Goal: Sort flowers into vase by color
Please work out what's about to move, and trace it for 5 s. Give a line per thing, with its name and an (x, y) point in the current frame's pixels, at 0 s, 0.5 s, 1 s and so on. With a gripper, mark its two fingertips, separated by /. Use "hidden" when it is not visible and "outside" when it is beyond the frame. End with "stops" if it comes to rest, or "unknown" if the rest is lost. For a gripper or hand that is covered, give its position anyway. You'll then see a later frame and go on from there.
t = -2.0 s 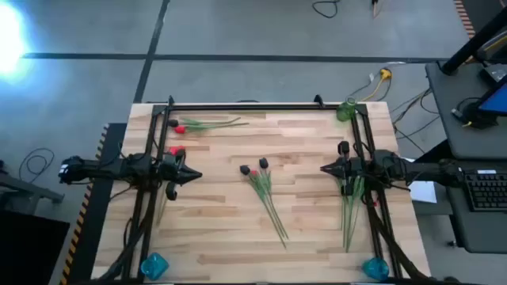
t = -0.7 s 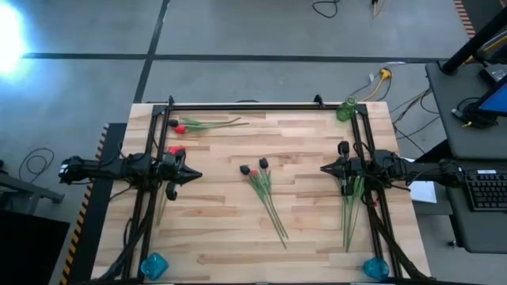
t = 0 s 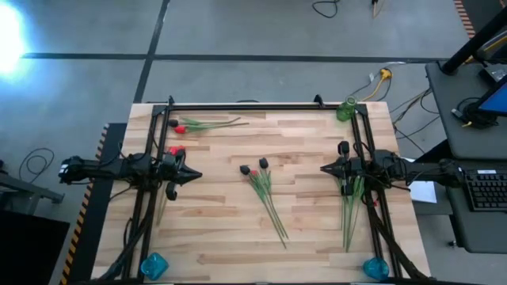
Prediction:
black tulip: (263, 198) (263, 198) (263, 198) (263, 198) (263, 198) (263, 198) (263, 198) (265, 197) (265, 193) (256, 190) (248, 199)
black tulip: (270, 194) (270, 194) (270, 194) (270, 194) (270, 194) (270, 194) (270, 194) (270, 194) (273, 191) (276, 185) (276, 185)
red tulip: (268, 204) (268, 204) (268, 204) (268, 204) (268, 204) (268, 204) (268, 204) (268, 204) (268, 199) (257, 194) (248, 206)
robot's left gripper: (202, 176)/(202, 176) (202, 176)/(202, 176) (195, 164)/(195, 164) (213, 171)/(213, 171) (228, 162)/(231, 163) (262, 178)/(269, 182) (255, 184)/(264, 183) (261, 182)/(268, 179) (270, 172)/(270, 172) (266, 179)/(266, 179) (263, 195)/(263, 195)

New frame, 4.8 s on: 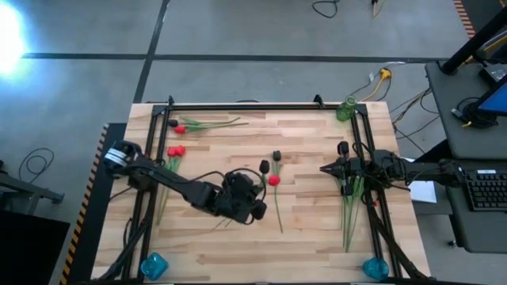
black tulip: (248, 193) (248, 207) (251, 212) (253, 215) (256, 215) (260, 216) (262, 220) (265, 222) (265, 222) (264, 221) (233, 223)
red tulip: (248, 200) (247, 213) stops
robot's left gripper: (262, 187)/(262, 187) (266, 204)/(267, 205) (261, 215)/(264, 224) (254, 220)/(255, 228) (266, 215)/(268, 222) (272, 216)/(274, 224) (272, 218)/(274, 225) (279, 214)/(281, 221) (279, 213)/(282, 220) (284, 222)/(284, 222) (251, 230)/(251, 230)

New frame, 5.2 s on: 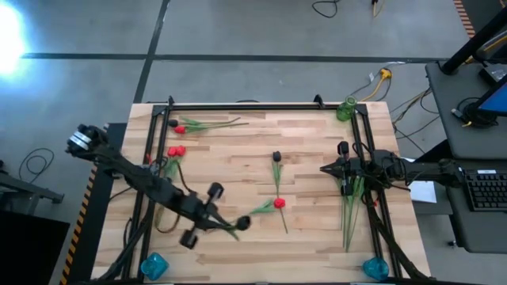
black tulip: (212, 224) (164, 237) (152, 251) (155, 257) (162, 257) (164, 256) (163, 263) (156, 264) (156, 257) (154, 251) (153, 249)
robot's left gripper: (228, 228)/(228, 228) (174, 246)/(174, 246) (158, 259)/(158, 259) (156, 267)/(156, 267) (169, 261)/(169, 261) (167, 257)/(167, 257) (166, 266)/(166, 266) (155, 268)/(155, 268) (156, 263)/(156, 263) (151, 251)/(151, 251) (147, 253)/(147, 253)

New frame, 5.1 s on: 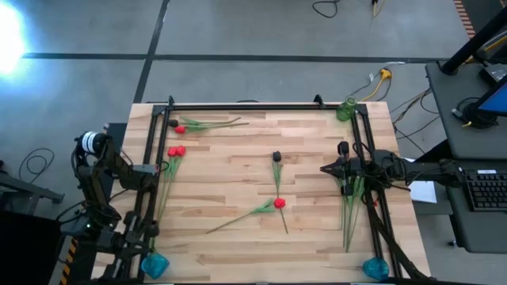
black tulip: (278, 186) (278, 186) (278, 186) (278, 186) (278, 186) (278, 186) (278, 186) (278, 186) (278, 186) (278, 186) (269, 177)
red tulip: (251, 214) (251, 214) (251, 214) (251, 214) (251, 214) (251, 214) (251, 214) (251, 214) (251, 214) (251, 214) (227, 211)
robot's left gripper: (146, 254)/(146, 254) (153, 245)/(153, 245) (151, 246)/(149, 250) (153, 230)/(150, 240) (173, 196)/(172, 201) (198, 189)/(198, 190) (226, 156)/(226, 156) (249, 152)/(255, 158) (269, 162)/(277, 166) (276, 164)/(283, 168) (278, 166)/(279, 167)

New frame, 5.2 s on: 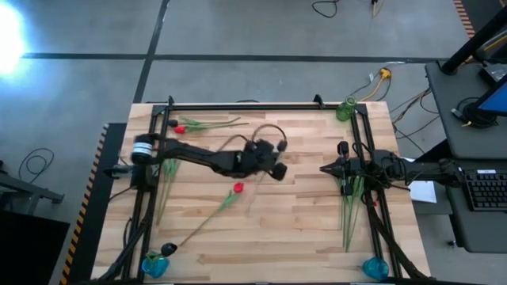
black tulip: (265, 173) (228, 167) (192, 167) (163, 175) (134, 183) (120, 205) (116, 226) (118, 240) (120, 254) (121, 268) (128, 269)
robot's left gripper: (278, 152)/(278, 152) (245, 150)/(245, 150) (190, 156)/(190, 156) (156, 174)/(156, 174) (118, 182)/(118, 182) (109, 207)/(109, 207) (107, 232)/(107, 232) (109, 261)/(109, 261) (111, 266)/(111, 266) (117, 269)/(117, 269) (125, 272)/(125, 272)

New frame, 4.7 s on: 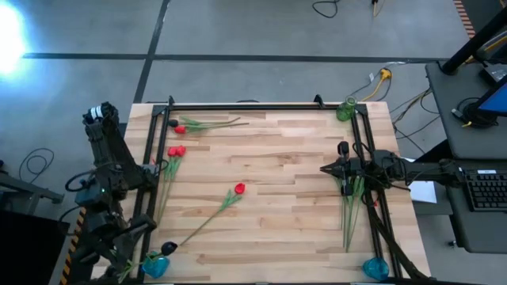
black tulip: (124, 272) (132, 268) (135, 268) (135, 268) (137, 263) (138, 256) (141, 253) (148, 253) (154, 253) stops
robot's left gripper: (118, 274)/(118, 274) (131, 265)/(131, 265) (134, 266)/(134, 266) (137, 267)/(137, 267) (140, 257)/(137, 259) (146, 252)/(137, 260) (145, 246)/(135, 254) (162, 224)/(155, 234) (175, 208)/(172, 216) (189, 169)/(190, 176) (184, 135)/(189, 139)

